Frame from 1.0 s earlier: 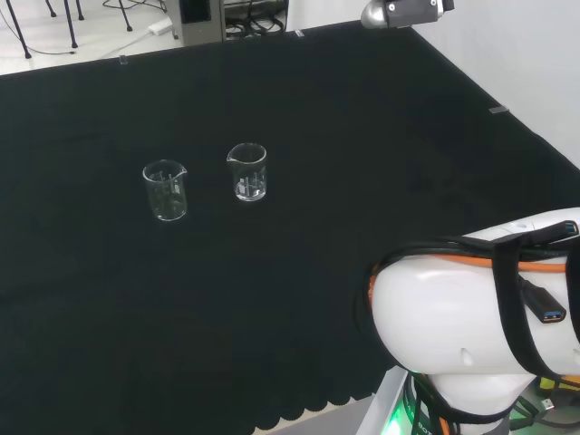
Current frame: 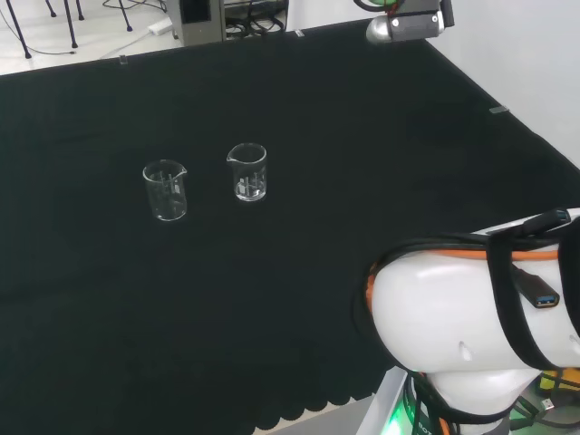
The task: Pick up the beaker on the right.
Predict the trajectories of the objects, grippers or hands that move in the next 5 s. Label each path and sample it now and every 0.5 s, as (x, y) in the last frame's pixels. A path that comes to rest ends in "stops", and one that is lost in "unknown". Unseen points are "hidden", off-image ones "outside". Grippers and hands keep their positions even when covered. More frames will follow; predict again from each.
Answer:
robot's hand: outside outside (335, 28) (307, 47) (285, 55) (295, 101) (287, 114) (275, 135) (268, 140) (261, 146) (255, 156)

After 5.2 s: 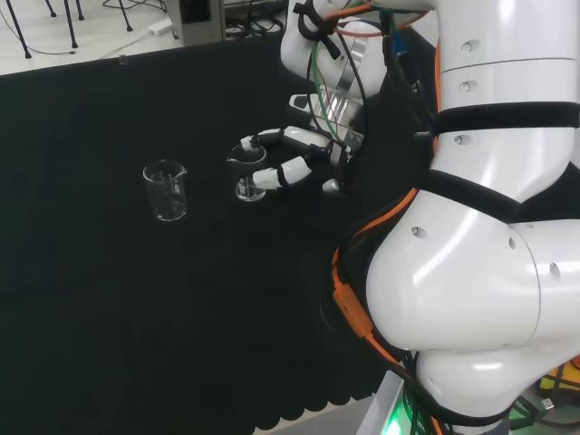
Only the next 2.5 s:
robot's hand: (252, 162) (245, 162) (240, 162) (236, 163) (234, 162) (231, 163)

